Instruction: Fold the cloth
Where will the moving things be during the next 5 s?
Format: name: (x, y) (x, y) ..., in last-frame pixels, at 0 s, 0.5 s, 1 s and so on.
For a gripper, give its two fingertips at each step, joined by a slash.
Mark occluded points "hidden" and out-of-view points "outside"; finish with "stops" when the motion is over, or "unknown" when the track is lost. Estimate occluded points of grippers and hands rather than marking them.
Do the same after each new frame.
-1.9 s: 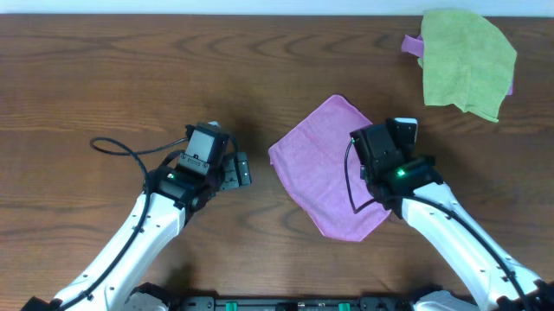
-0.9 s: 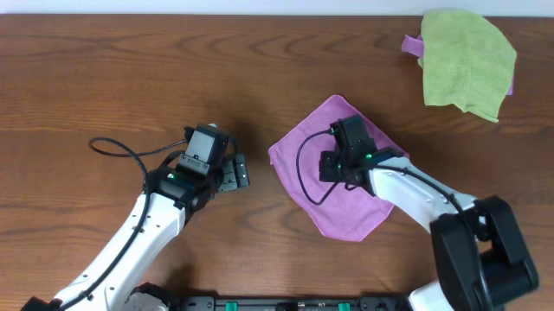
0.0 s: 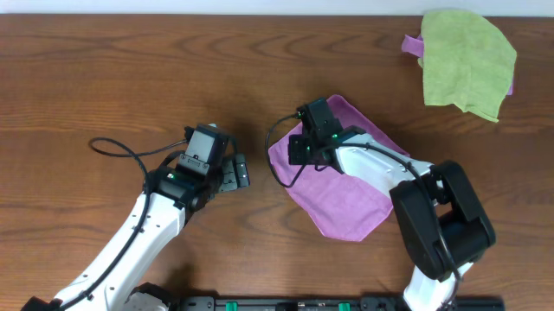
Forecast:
purple cloth with white tag: (338, 168) (338, 168) (320, 164) (299, 154) (274, 138) (284, 131) stops
robot's left gripper: (204, 175)/(243, 167) (178, 183)/(217, 169) (166, 182)/(202, 162) (147, 179)/(180, 153) (154, 178)/(188, 155) (171, 180)/(207, 162) (186, 167)/(221, 153) (237, 157)/(237, 156) (247, 158)/(248, 158) (247, 158)/(248, 158) (254, 166)/(255, 166)
robot's right gripper: (296, 153)/(296, 153) (286, 160)/(286, 160) (275, 156)/(275, 156) (240, 125)/(240, 125) (236, 99)/(236, 99) (249, 86)/(255, 86) (275, 92)/(275, 92) (317, 74)/(317, 74) (322, 80)/(322, 80) (384, 129)/(384, 129) (357, 190)/(357, 190)

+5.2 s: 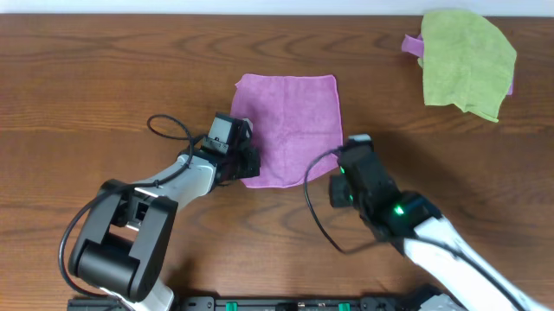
purple cloth with white tag: (288, 130) (288, 130) (289, 130) (290, 134) (291, 139) (293, 143) (295, 145) (290, 143) (284, 141) stops
robot's left gripper: (257, 164)/(258, 164) (259, 163)/(259, 163) (260, 163)/(261, 163) (261, 155)/(261, 155) (262, 148)/(262, 148) (265, 145)/(266, 145) (265, 145)/(266, 145) (262, 147)/(263, 147) (246, 143)/(279, 142) (247, 135)/(280, 135) (229, 144)/(265, 143)
robot's right gripper: (341, 175)/(341, 175) (315, 154)/(315, 154) (309, 163)/(309, 163) (312, 175)/(312, 175) (306, 185)/(306, 185) (309, 195)/(309, 195) (322, 217)/(322, 217) (317, 210)/(317, 210) (321, 205)/(321, 205) (317, 198)/(317, 198) (313, 175)/(313, 175)

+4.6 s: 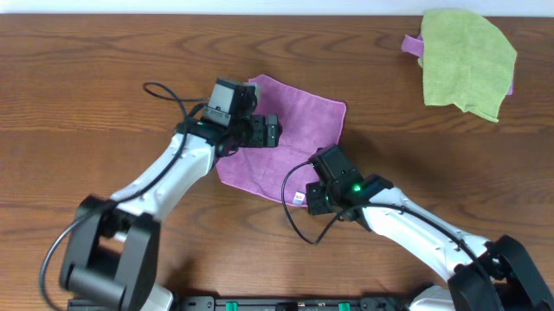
robot's left gripper: (246, 129)/(281, 129) (223, 149)/(260, 147) (207, 171)/(243, 166) (207, 181)/(242, 177) (210, 178)/(244, 174) (222, 168)/(253, 164) (242, 173)/(242, 173) (246, 162)/(247, 161) (253, 171)/(253, 171) (227, 160)/(240, 157) (204, 170)/(243, 163)
robot's right gripper: (316, 196)/(316, 196) (317, 170)/(317, 170) (309, 150)/(309, 150) (306, 146)/(306, 146) (307, 151)/(307, 151) (307, 154)/(307, 154) stops

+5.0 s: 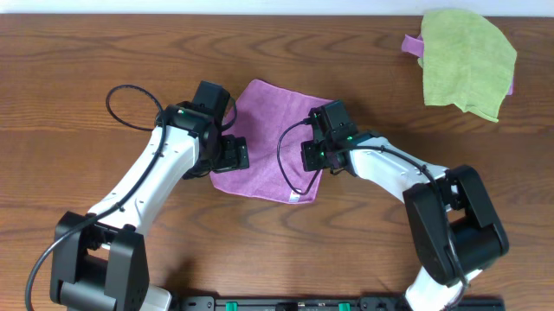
purple cloth with white tag: (276, 143) (276, 143) (276, 143) (276, 143) (275, 145) (273, 148) (273, 153) stops
robot's left gripper: (204, 170)/(243, 163) (193, 188)/(230, 181) (193, 202)/(230, 192) (209, 192)/(244, 184) (227, 186)/(235, 183) (227, 198)/(228, 197) (196, 220)/(231, 210) (203, 199)/(230, 192) (221, 204)/(222, 203) (221, 205)/(222, 205) (226, 203)/(227, 203)

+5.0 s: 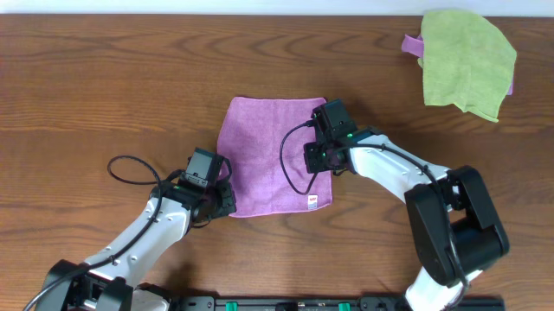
robot's left gripper: (226, 203)/(227, 203) (233, 193)/(233, 193) (231, 202)/(232, 201) (218, 218)/(219, 218) (211, 212)/(224, 209) (202, 186)/(239, 178) (227, 165)/(228, 165) (223, 138)/(223, 137) (231, 113)/(232, 113) stops

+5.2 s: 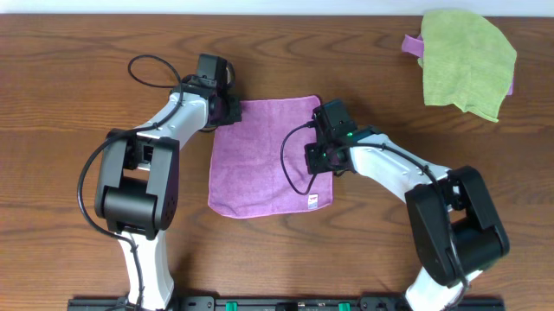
robot's left gripper: (230, 115)/(230, 115) (229, 115)/(230, 115) (228, 104)/(229, 104) (220, 95)/(221, 95) (210, 116)/(211, 116) (218, 119)/(219, 119) (222, 113)/(222, 113) (226, 117)/(226, 117) (217, 116)/(218, 116) (207, 112)/(207, 112) (207, 109)/(208, 109)
robot's right gripper: (316, 163)/(316, 163) (322, 172)/(322, 172) (320, 162)/(320, 162) (323, 153)/(323, 153) (325, 153)/(325, 153) (325, 153)/(325, 153) (325, 153)/(325, 153) (325, 154)/(325, 154) (325, 154)/(325, 154) (326, 155)/(326, 155) (320, 171)/(320, 171)

